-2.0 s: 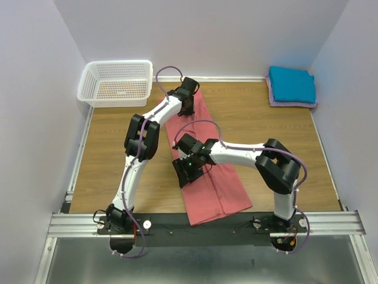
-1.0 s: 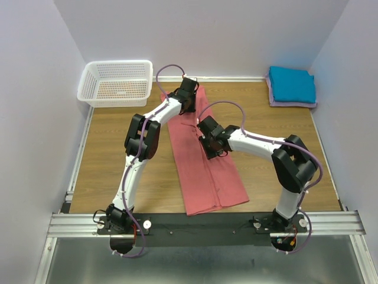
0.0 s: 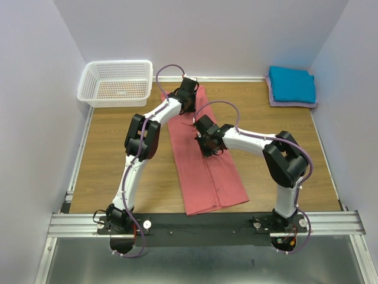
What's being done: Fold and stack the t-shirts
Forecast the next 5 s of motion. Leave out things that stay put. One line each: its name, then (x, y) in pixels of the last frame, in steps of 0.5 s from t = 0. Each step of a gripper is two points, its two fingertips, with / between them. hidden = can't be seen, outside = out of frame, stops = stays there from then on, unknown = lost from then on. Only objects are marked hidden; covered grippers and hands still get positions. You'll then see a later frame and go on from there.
robot's left gripper: (187, 109)/(191, 110) (187, 109)/(191, 110) (188, 109)/(192, 109) (190, 106)/(193, 107) (187, 92)/(195, 92) (178, 117)/(187, 117) (177, 177)/(186, 176) (174, 202)/(183, 201) (174, 205)/(183, 204) stops
robot's right gripper: (205, 156)/(205, 156) (200, 158)/(200, 158) (199, 156)/(207, 153) (218, 156)/(226, 155) (219, 165)/(224, 164) (208, 176)/(212, 176) (205, 185)/(213, 184) (232, 195)/(242, 195) (235, 203)/(240, 202) (233, 204)/(237, 204) (234, 198)/(242, 198)

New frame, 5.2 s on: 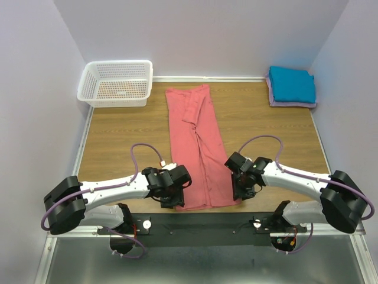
red t-shirt: (198, 152) (198, 152) (198, 152) (198, 152) (198, 152) (199, 157) (196, 144) (194, 137) (193, 134) stops
robot's left gripper: (173, 207)/(182, 206) (173, 206)/(182, 205) (175, 206)/(180, 205) (173, 206)/(179, 206) (179, 206)/(179, 206) (182, 216)/(182, 216) (175, 164)/(175, 164) (171, 146)/(171, 146) (168, 138)/(168, 138) (168, 137)/(168, 137) (162, 134)/(171, 132)
robot's right gripper: (235, 198)/(242, 198) (234, 199)/(234, 199) (234, 199)/(234, 199) (234, 199)/(234, 199) (234, 199)/(234, 199) (239, 209)/(239, 209) (227, 159)/(227, 159) (221, 141)/(221, 141) (221, 132)/(221, 132) (219, 131)/(219, 131) (212, 129)/(218, 128)

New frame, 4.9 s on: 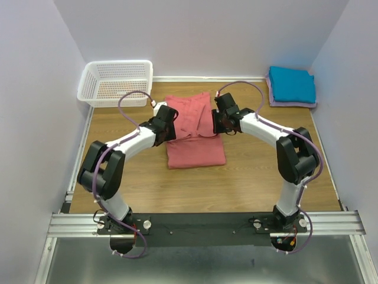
red t-shirt: (193, 133) (193, 132) (193, 131) (191, 134) (189, 137) stops
robot's left gripper: (161, 136)/(171, 135) (179, 153)/(186, 152) (177, 162)/(184, 161) (177, 164)/(183, 163) (173, 169)/(181, 168) (171, 162)/(176, 160) (168, 174)/(171, 173) (162, 166)/(169, 163) (162, 155)/(167, 153) (163, 141)/(163, 141) (160, 136)/(164, 135)
robot's right gripper: (214, 131)/(220, 130) (199, 137)/(204, 136) (196, 145)/(200, 144) (192, 134)/(196, 134) (190, 116)/(195, 115) (201, 147)/(205, 147) (214, 165)/(217, 166) (200, 160)/(202, 160) (188, 171)/(190, 172) (189, 168)/(192, 168) (193, 165)/(196, 166)

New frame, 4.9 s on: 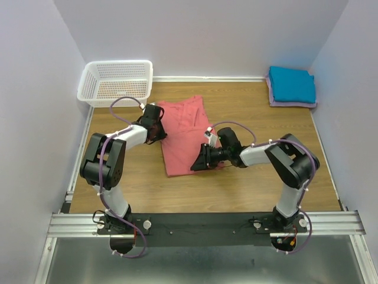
red t-shirt: (188, 138) (188, 138) (188, 138) (188, 138) (188, 138) (188, 138) (188, 138) (189, 138) (189, 138) (191, 139) (201, 171)
robot's left gripper: (162, 136)/(163, 136) (152, 141)/(160, 139) (155, 166)/(164, 164) (155, 169)/(164, 167) (157, 173)/(166, 171) (161, 177)/(170, 175) (163, 178)/(171, 176) (165, 175)/(173, 173) (167, 176)/(173, 174) (173, 175)/(173, 175) (182, 209)/(182, 209)
robot's right gripper: (191, 169)/(194, 169) (208, 149)/(216, 149) (220, 163)/(229, 163) (217, 166)/(225, 165) (220, 167)/(220, 167) (220, 167)/(220, 167) (220, 167)/(220, 167) (221, 167)/(221, 167) (221, 167)/(221, 167) (222, 169)/(222, 169) (242, 194)/(242, 194)

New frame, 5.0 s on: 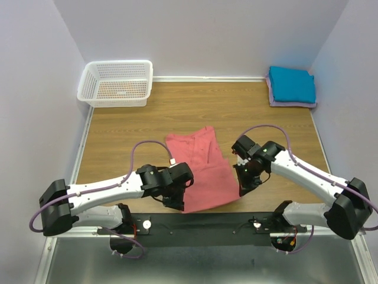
red t-shirt: (201, 171) (198, 159) (200, 154) (196, 150) (197, 145) (200, 134) (198, 131) (198, 129) (198, 129) (198, 129) (199, 139)
robot's left gripper: (182, 209)/(182, 209) (179, 186)/(179, 186) (175, 167)/(175, 167) (169, 152)/(169, 152) (168, 137)/(168, 137) (171, 127)/(171, 127) (173, 119)/(173, 119) (162, 110)/(173, 109) (163, 129)/(175, 128) (168, 136)/(179, 135) (177, 160)/(188, 159)
robot's right gripper: (242, 194)/(242, 194) (235, 160)/(235, 160) (229, 141)/(229, 141) (218, 128)/(218, 128) (218, 121)/(218, 121) (221, 115)/(221, 115) (222, 116)/(222, 116) (224, 116)/(234, 116) (223, 127)/(231, 129) (219, 139)/(228, 142) (220, 153)/(225, 156)

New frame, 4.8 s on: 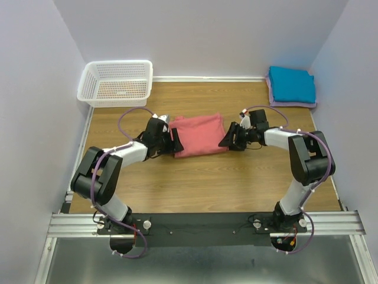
red t-shirt: (199, 135) (200, 144) (200, 153) stops
robot's left gripper: (172, 149)/(183, 148) (176, 160)/(187, 159) (159, 138)/(172, 138) (164, 136)/(176, 140) (169, 137)/(179, 142) (168, 139)/(177, 142) (166, 141)/(175, 143) (171, 142)/(176, 143) (169, 142)/(172, 142) (170, 142)/(170, 142) (175, 133)/(175, 133)
robot's right gripper: (219, 145)/(226, 148) (222, 163)/(228, 166) (220, 127)/(227, 128) (216, 131)/(222, 129) (215, 134)/(216, 133) (215, 134)/(215, 134) (215, 134)/(215, 134) (215, 134)/(215, 134) (215, 134)/(215, 134) (215, 132)/(215, 132) (220, 130)/(220, 130)

